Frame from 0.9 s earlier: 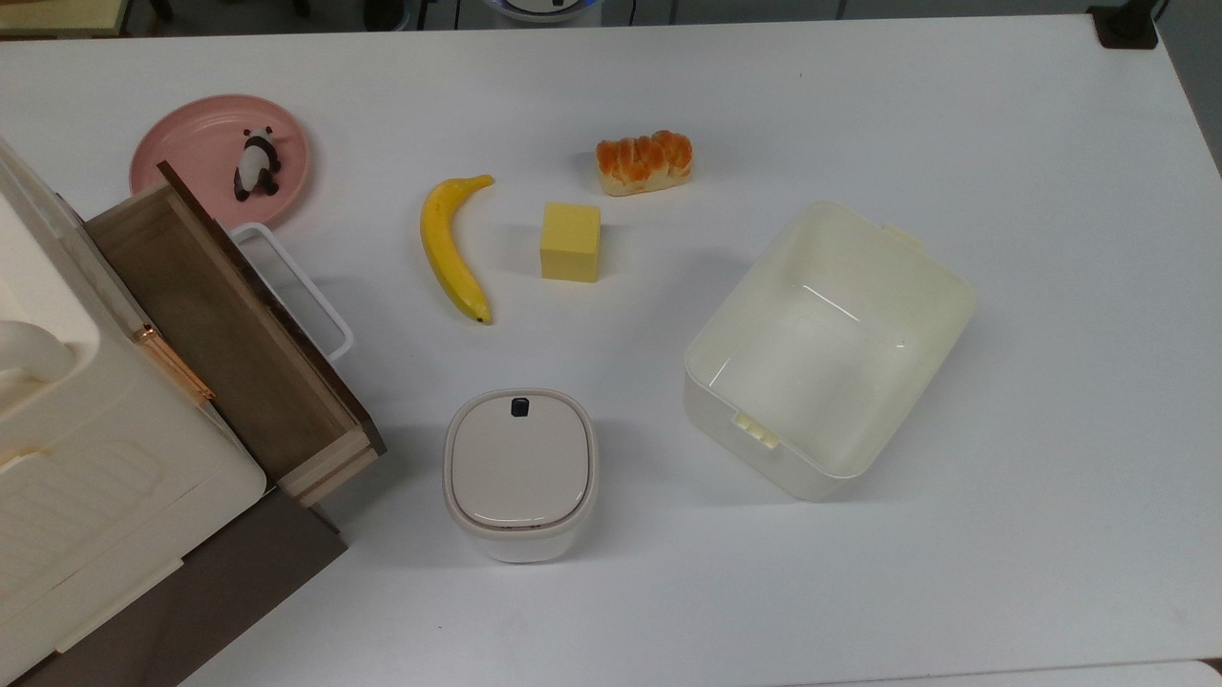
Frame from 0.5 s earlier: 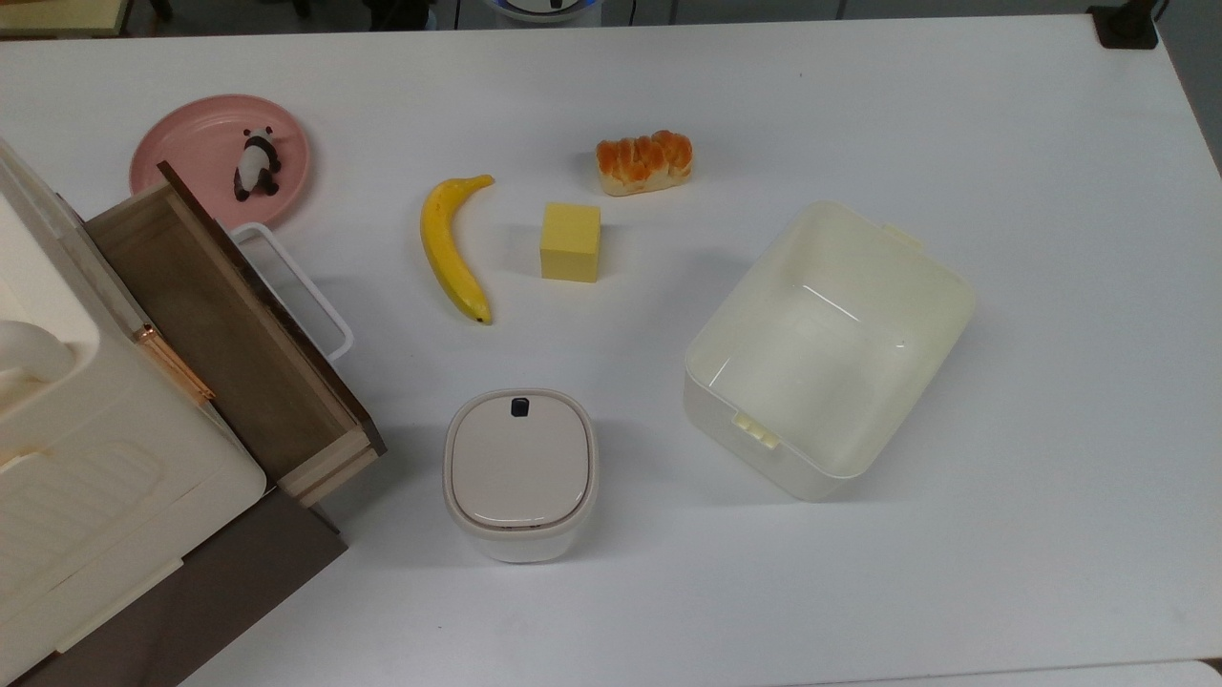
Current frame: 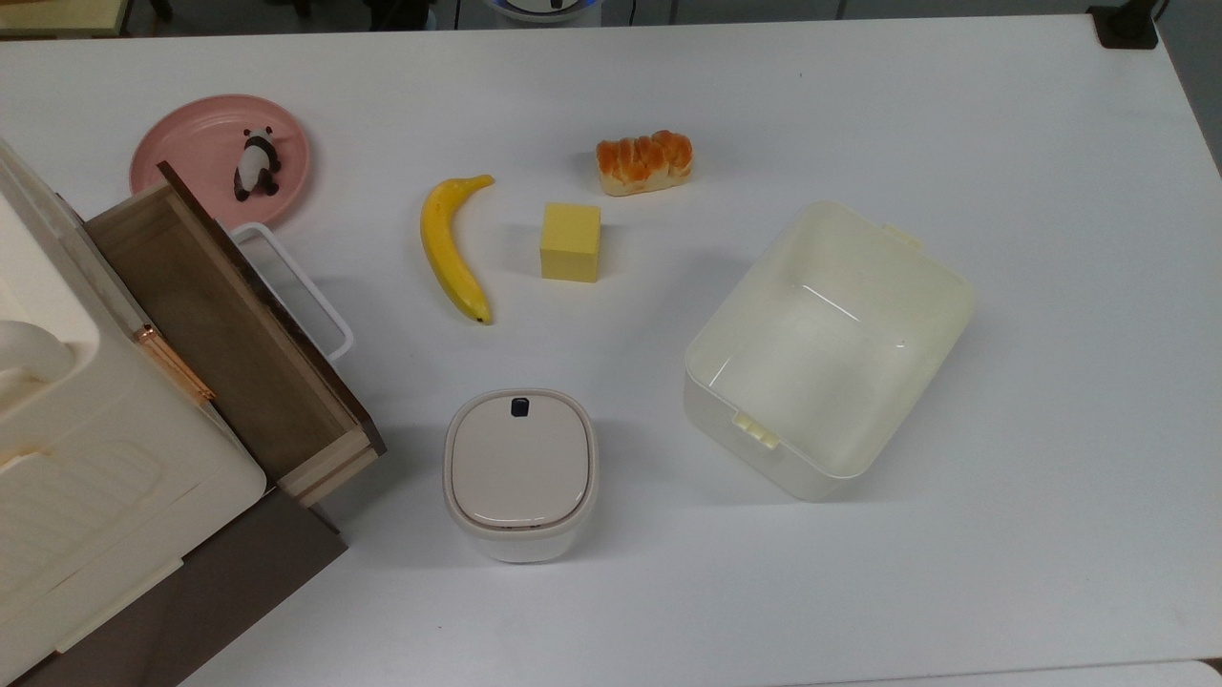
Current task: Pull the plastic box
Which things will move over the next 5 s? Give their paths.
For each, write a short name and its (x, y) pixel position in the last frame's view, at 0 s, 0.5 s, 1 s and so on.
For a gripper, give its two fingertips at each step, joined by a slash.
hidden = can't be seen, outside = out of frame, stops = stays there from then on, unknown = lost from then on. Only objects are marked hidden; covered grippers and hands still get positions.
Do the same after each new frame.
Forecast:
translucent white plastic box: (827, 351) (827, 351) (827, 351) (827, 351) (827, 351) (827, 351) (825, 349) (800, 337) (768, 322) (736, 303) (716, 296)
gripper: outside/(551, 2) (442, 9)/(556, 10) (482, 68)/(586, 30) (622, 175)/(686, 108) (753, 295)/(799, 225) (765, 331)/(804, 263) (746, 333)/(782, 266) (707, 320)/(748, 256) (674, 310)/(719, 248) (645, 278)/(692, 219) (618, 270)/(668, 212)

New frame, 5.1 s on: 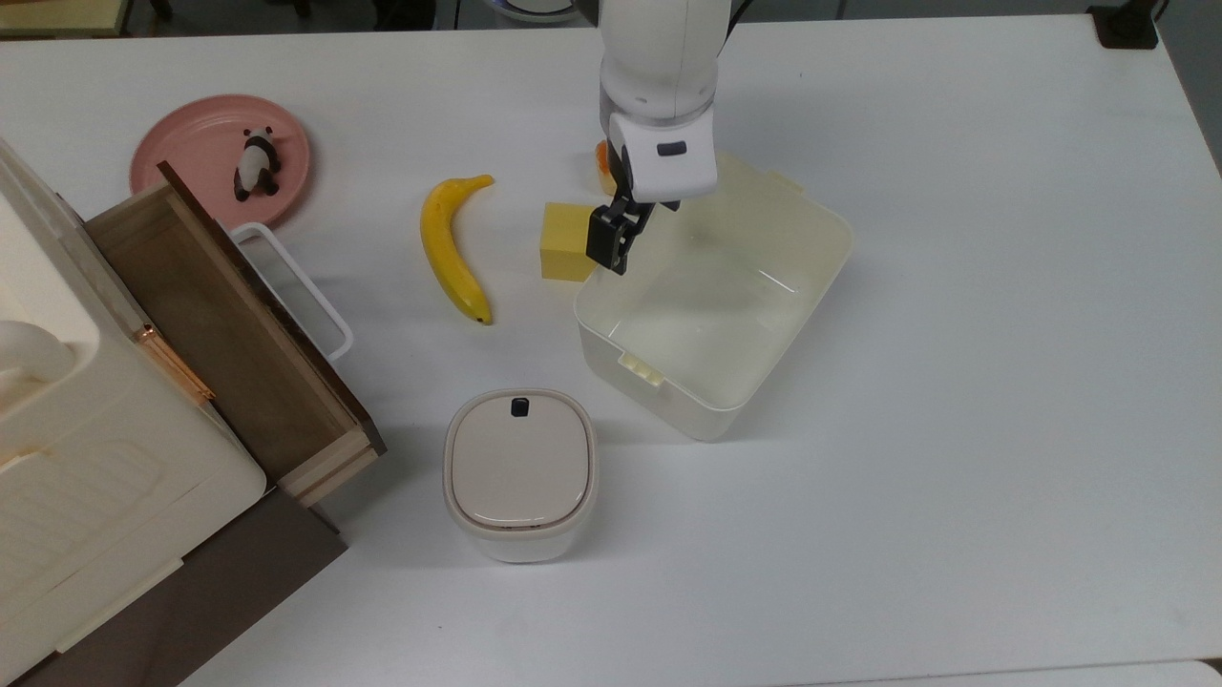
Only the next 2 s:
gripper: (619, 266)/(670, 208) (623, 182)/(708, 146) (512, 22)/(616, 21) (472, 5)/(577, 20) (453, 16)/(558, 33)

